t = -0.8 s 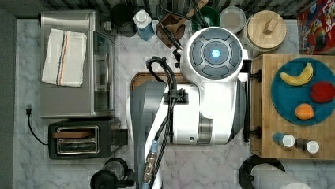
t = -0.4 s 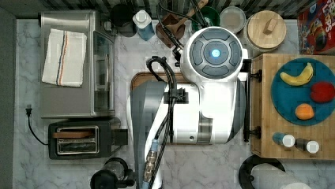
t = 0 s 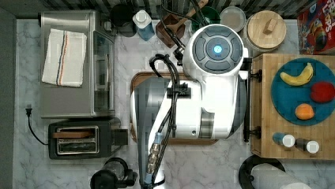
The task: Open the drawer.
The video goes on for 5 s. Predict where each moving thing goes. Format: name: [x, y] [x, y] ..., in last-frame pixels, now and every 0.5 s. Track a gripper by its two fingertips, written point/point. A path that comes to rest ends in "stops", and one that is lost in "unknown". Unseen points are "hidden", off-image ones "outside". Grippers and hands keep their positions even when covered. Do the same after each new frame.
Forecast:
wooden drawer with black handle: [291, 104] [291, 104] [291, 104] [291, 104] [291, 104] [291, 104] [291, 104] [291, 104] [291, 104] [290, 104] [282, 104]
robot gripper: [212, 70]/[193, 73] [217, 75]/[199, 81] [232, 80]/[215, 88] [246, 84]/[231, 95] [251, 89]/[237, 100] [252, 93]/[238, 104] [252, 96]/[240, 106] [253, 98]/[241, 108] [252, 100]/[243, 108] [250, 101]/[243, 107] [242, 101]/[235, 107]

